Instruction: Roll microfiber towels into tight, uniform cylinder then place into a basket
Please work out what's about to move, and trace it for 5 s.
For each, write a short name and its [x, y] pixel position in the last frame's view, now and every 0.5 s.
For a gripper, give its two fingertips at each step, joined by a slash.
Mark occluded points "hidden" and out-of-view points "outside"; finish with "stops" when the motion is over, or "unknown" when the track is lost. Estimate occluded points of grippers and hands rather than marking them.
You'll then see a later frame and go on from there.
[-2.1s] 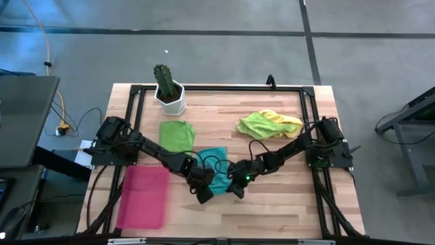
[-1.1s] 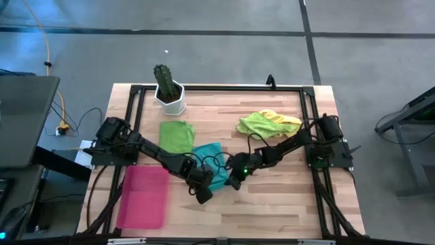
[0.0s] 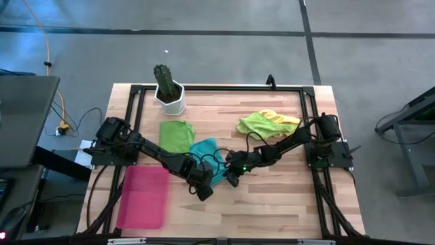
robot's left gripper: [202, 188]/[202, 189] [201, 189]/[201, 189] [201, 188]/[202, 189] [202, 188]/[202, 189] [202, 188]/[202, 189] [202, 188]/[202, 189] [204, 189]/[204, 190] [204, 188]/[204, 190] [201, 173]/[202, 180] [208, 180]/[208, 188] [206, 181]/[207, 189]
robot's right gripper: [225, 173]/[225, 173] [224, 173]/[224, 168] [224, 182]/[222, 177] [223, 187]/[221, 182] [221, 178]/[219, 173] [225, 181]/[223, 176] [226, 180]/[224, 175] [226, 178]/[226, 178] [228, 180]/[228, 180] [228, 182]/[228, 182] [228, 183]/[228, 183]

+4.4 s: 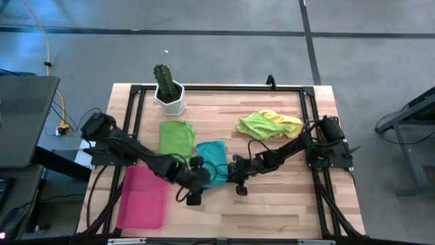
teal microfiber towel: [212, 163] [213, 164] [211, 169] [213, 174] [213, 172] [211, 171] stops
robot's left gripper: [209, 180]/[208, 188] [206, 181]/[206, 189] [205, 193]/[205, 194] stops
robot's right gripper: [228, 182]/[228, 182] [228, 183]/[228, 183] [229, 187]/[229, 187] [229, 191]/[229, 191] [228, 186]/[228, 185] [227, 185]/[227, 181] [226, 187]/[223, 182] [227, 195]/[223, 189] [222, 188]/[219, 182] [219, 189]/[217, 183] [223, 195]/[220, 190]

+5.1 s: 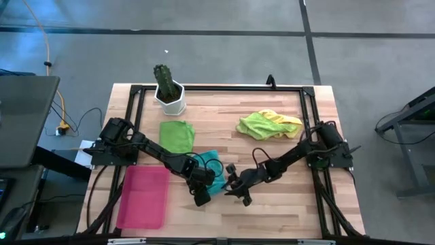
robot's left gripper: [204, 195]/[204, 195] [204, 195]/[204, 195] [204, 194]/[204, 195] [204, 194]/[205, 195] [205, 190]/[206, 195] [208, 181]/[207, 187] [205, 185]/[205, 192] [200, 181]/[199, 189] [202, 182]/[202, 190] [206, 183]/[205, 191] [201, 185]/[200, 192]

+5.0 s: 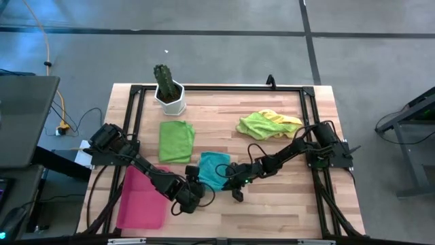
teal microfiber towel: [214, 171] [214, 173] [213, 178] [213, 180] stops
robot's left gripper: [201, 185]/[200, 192] [200, 189]/[200, 192] [200, 196]/[200, 196] [202, 200]/[202, 200] stops
robot's right gripper: [225, 189]/[225, 189] [225, 190]/[225, 190] [225, 191]/[225, 191] [226, 193]/[226, 193] [227, 194]/[226, 191] [230, 193]/[226, 188] [226, 192]/[224, 187] [228, 193]/[225, 186] [234, 198]/[230, 188] [227, 205]/[222, 196] [226, 200]/[222, 191]

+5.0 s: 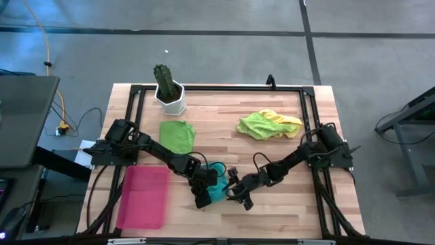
robot's right gripper: [226, 200]/[222, 191] [227, 197]/[224, 188] [227, 190]/[224, 182] [229, 199]/[226, 191] [227, 201]/[224, 193] [227, 198]/[224, 190] [226, 196]/[224, 191] [226, 194]/[226, 194] [226, 195]/[226, 194] [227, 197]/[227, 197] [225, 193]/[225, 193]

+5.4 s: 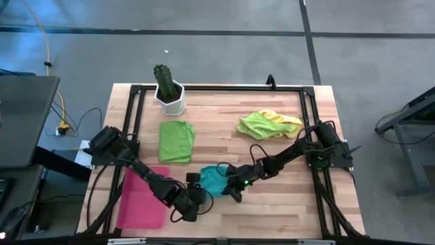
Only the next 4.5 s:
robot's left gripper: [204, 193]/[203, 200] [203, 198]/[203, 202] [206, 203]/[206, 203] [205, 201]/[206, 202] [206, 199]/[206, 200] [207, 198]/[207, 199] [207, 199]/[207, 200] [207, 199]/[207, 200] [208, 197]/[208, 200] [214, 181]/[213, 187]
robot's right gripper: [225, 196]/[225, 196] [227, 199]/[227, 198] [231, 205]/[230, 203] [233, 201]/[230, 195] [232, 202]/[229, 196] [229, 201]/[226, 196] [229, 197]/[227, 191] [229, 196]/[228, 191] [232, 202]/[232, 201] [232, 202]/[232, 202]

